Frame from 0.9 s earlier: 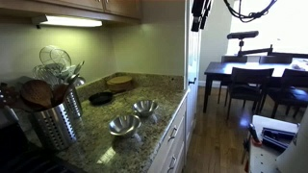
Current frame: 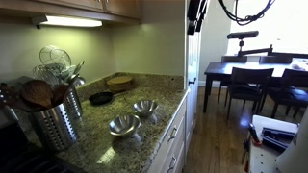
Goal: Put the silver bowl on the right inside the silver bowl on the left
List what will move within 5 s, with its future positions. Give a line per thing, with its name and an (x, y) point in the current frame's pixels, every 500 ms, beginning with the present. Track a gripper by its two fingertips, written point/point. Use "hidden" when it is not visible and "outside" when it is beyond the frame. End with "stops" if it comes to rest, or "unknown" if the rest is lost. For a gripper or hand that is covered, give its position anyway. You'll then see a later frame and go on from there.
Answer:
silver bowl: (145, 108) (145, 108) (145, 108) (145, 108) (145, 108) (145, 108) (145, 108) (145, 108) (144, 109) (142, 105) (136, 99)
gripper: (196, 31)/(190, 34) (181, 46)/(173, 51) (171, 64)/(162, 70) (163, 77)/(154, 82) (160, 86)/(150, 91) (158, 93)/(148, 98) (157, 98)/(146, 103) (156, 103)/(147, 107) (154, 105)/(150, 107) (150, 102)/(149, 102) (146, 96)/(146, 96)

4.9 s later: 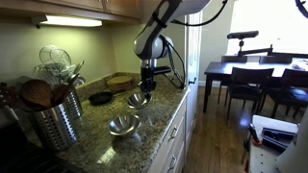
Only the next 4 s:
silver bowl: (140, 101) (128, 92) (126, 100) (124, 109) (123, 115) (123, 116) (123, 117) (123, 121) (124, 126)
gripper: (148, 97)/(147, 98) (137, 90)/(137, 90) (128, 95)/(128, 95) (131, 105)/(130, 105) (131, 112)/(131, 113) (131, 110)/(131, 111) (131, 111)/(130, 112) (131, 113)/(130, 114) (134, 108)/(127, 113)

